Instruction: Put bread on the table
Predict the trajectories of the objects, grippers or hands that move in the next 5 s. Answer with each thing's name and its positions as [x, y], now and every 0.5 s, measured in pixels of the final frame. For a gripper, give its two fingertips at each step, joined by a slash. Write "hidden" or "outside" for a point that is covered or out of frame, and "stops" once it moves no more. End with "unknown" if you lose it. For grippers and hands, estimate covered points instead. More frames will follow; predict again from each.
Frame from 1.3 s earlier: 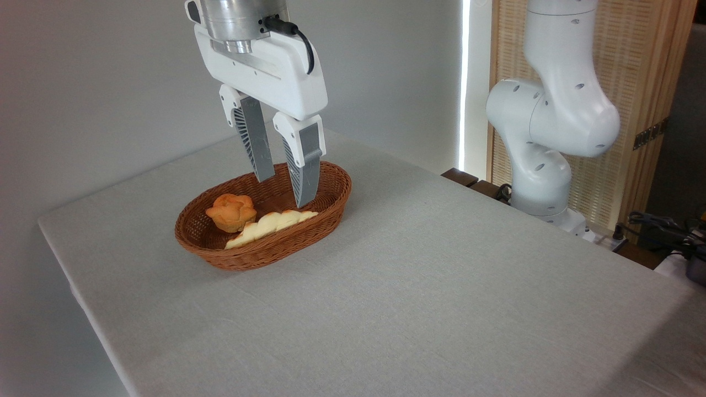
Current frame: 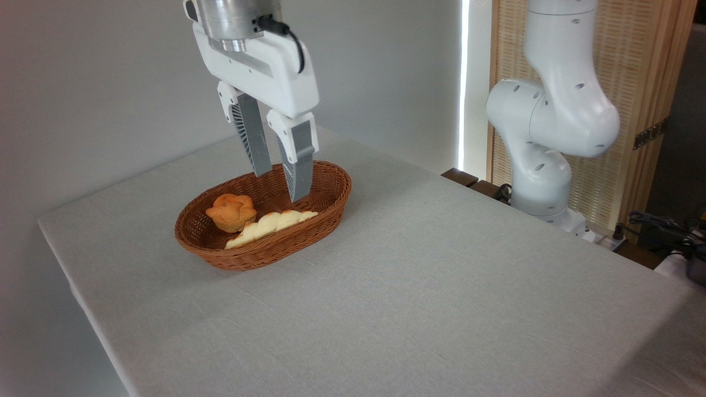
braided bread loaf: [272, 230] [272, 230] [272, 232] [274, 233] [274, 233] [274, 233] [271, 229] [270, 223] [278, 213] [294, 237] [302, 249]
white gripper with gray fingers: [264, 173]/[300, 200] [248, 186]/[274, 208] [256, 205]/[277, 228] [259, 213]/[279, 234] [265, 218]/[282, 235] [265, 218]/[282, 235] [269, 222]/[278, 229] [267, 212]/[277, 220] [275, 201]/[285, 208] [289, 224]/[300, 232] [298, 238]/[310, 247]

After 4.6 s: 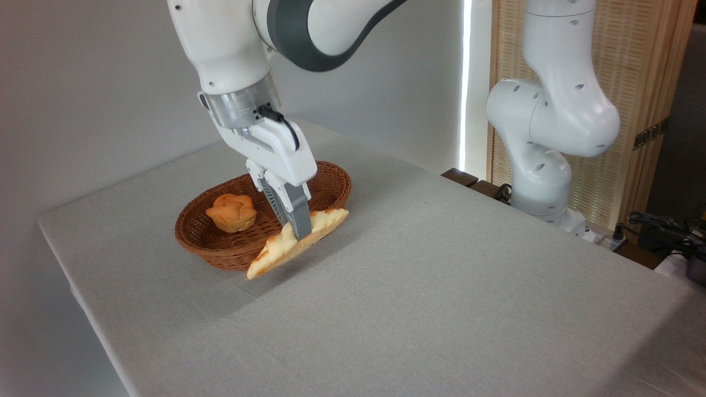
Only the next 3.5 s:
braided bread loaf: [297, 241] [303, 251] [324, 285] [329, 292] stops
white gripper with gray fingers: [292, 228]/[303, 237] [299, 240]/[312, 249] [293, 234]/[319, 253] [273, 212]/[305, 233] [267, 183]/[305, 204] stops

